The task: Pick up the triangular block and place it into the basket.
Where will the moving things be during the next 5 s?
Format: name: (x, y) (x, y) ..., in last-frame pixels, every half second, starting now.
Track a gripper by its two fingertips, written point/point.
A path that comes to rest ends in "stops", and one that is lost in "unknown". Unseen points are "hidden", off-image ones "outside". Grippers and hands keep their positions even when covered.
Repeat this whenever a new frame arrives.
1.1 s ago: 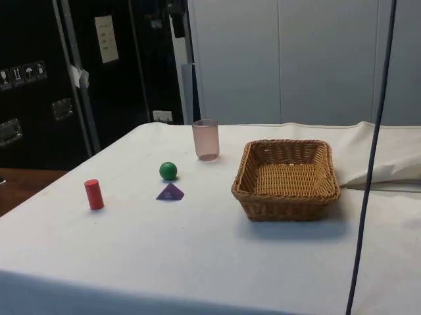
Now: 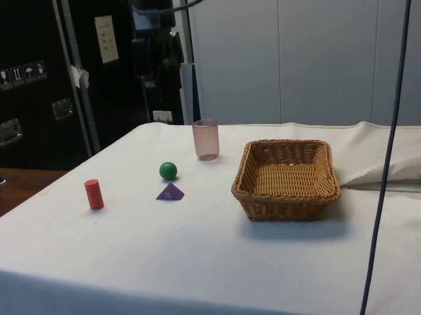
purple triangular block: (170, 193) (170, 193) (170, 193) (170, 193) (170, 193) (170, 193) (172, 192) (173, 190) (173, 184) (172, 162) (181, 144)
black robot gripper: (155, 102)/(174, 89) (149, 128)/(169, 113) (146, 151)/(167, 133) (149, 166)/(168, 148) (154, 177)/(172, 158) (159, 188)/(176, 168) (164, 191)/(176, 176) (170, 194)/(177, 184) (170, 188)/(176, 180) (170, 167)/(176, 158) (178, 148)/(184, 140)

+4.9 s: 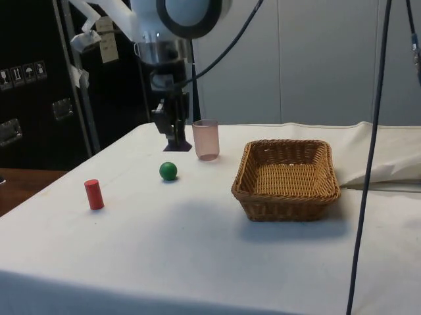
purple triangular block: (178, 145) (195, 138) (215, 138) (238, 141) (260, 154) (273, 167) (280, 174) (280, 170) (280, 165) (280, 170) (280, 174)
black robot gripper: (175, 150)/(181, 141) (192, 142)/(197, 135) (212, 142)/(217, 135) (236, 145)/(240, 137) (259, 158)/(261, 149) (272, 171)/(274, 162) (279, 178)/(280, 168) (278, 178)/(280, 164) (275, 176)/(279, 156) (268, 170)/(272, 150) (255, 156)/(261, 139)

